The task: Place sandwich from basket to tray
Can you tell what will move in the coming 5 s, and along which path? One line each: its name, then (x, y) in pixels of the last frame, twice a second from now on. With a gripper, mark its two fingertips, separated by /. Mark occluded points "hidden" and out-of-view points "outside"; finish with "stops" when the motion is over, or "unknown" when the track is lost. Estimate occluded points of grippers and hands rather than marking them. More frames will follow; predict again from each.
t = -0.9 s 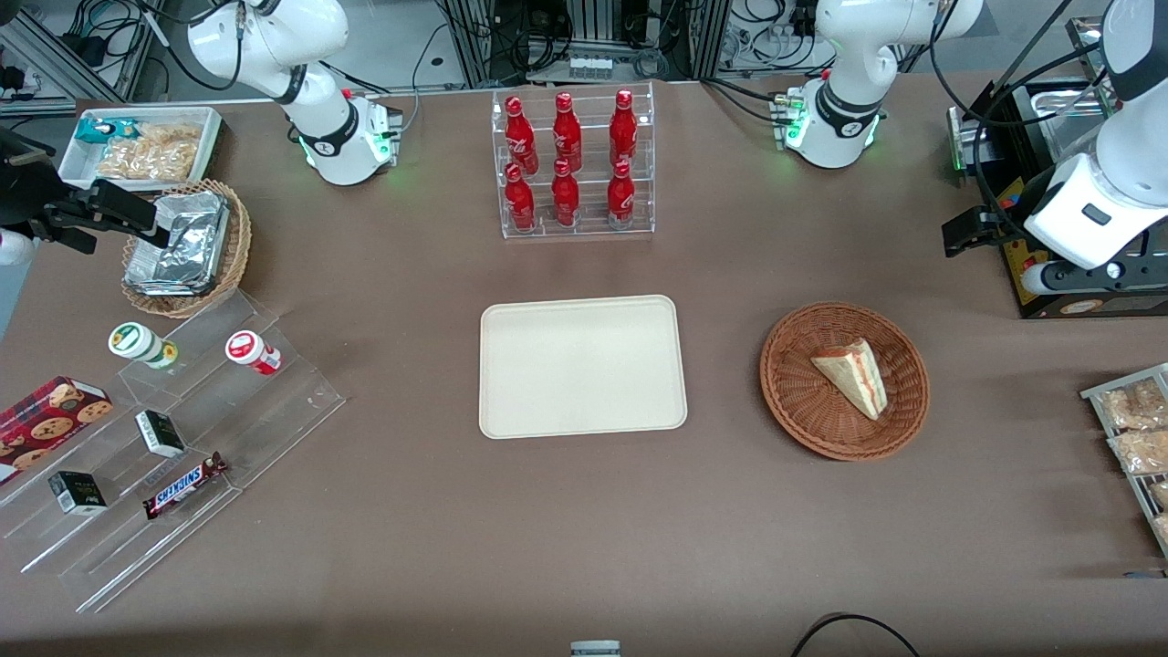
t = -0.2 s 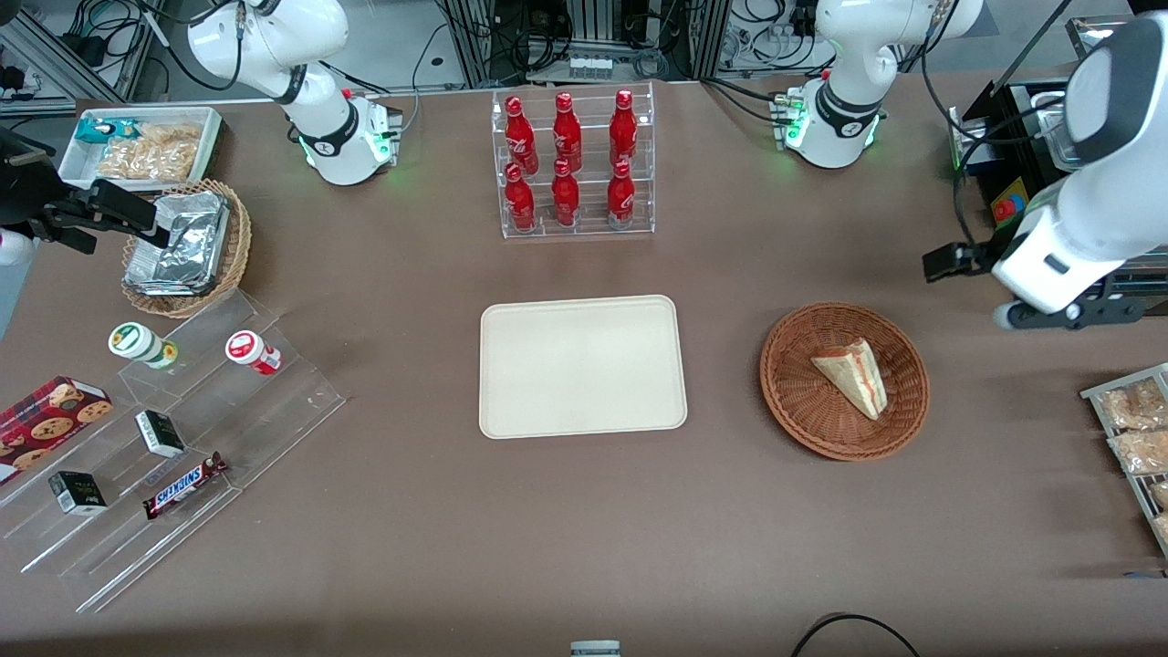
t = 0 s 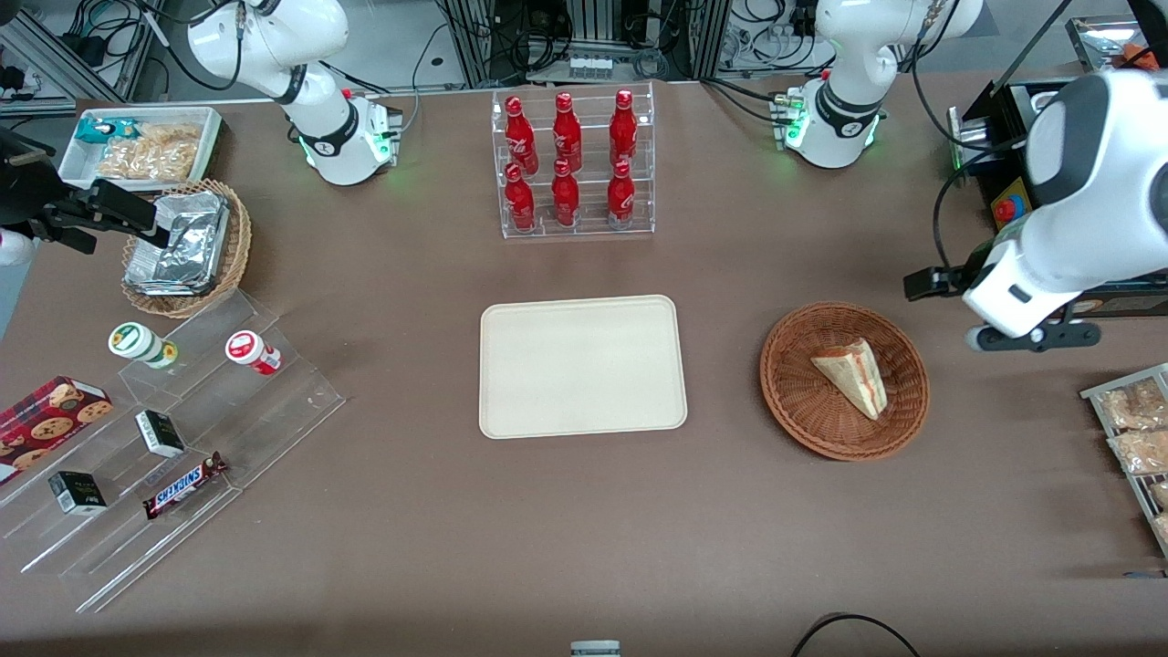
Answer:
triangular sandwich: (852, 376) (852, 376) (852, 376) (852, 376) (852, 376) (853, 377) (857, 382) (827, 379) (727, 370) (639, 368) (603, 365)
gripper: (913, 294)/(979, 290) (881, 322)/(940, 319) (866, 340)/(918, 331) (867, 361)/(906, 332) (852, 371)/(882, 335) (843, 378)/(867, 341) (855, 380)/(863, 365) (837, 365)/(844, 359) (720, 350)/(728, 347) (634, 349)/(641, 347) (600, 344)/(607, 342)

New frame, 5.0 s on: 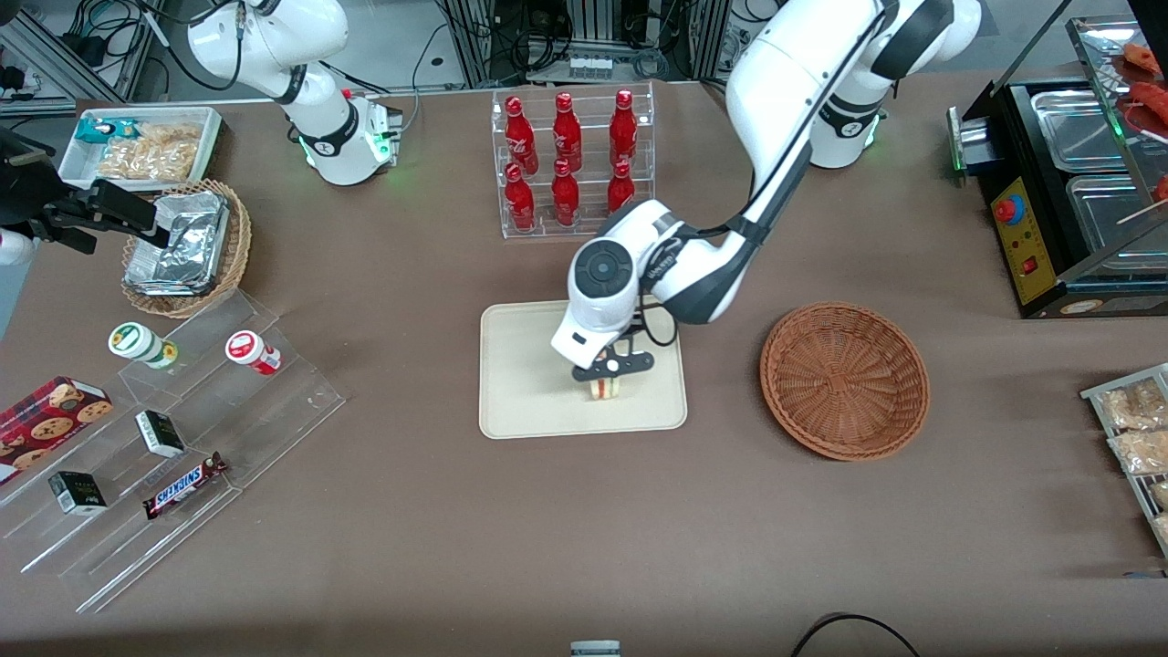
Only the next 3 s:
gripper: (599, 343)/(606, 342) (586, 345)/(595, 343) (571, 352)/(604, 347) (571, 343)/(622, 334) (654, 340)/(708, 324) (754, 340)/(813, 327) (842, 315)/(904, 308)

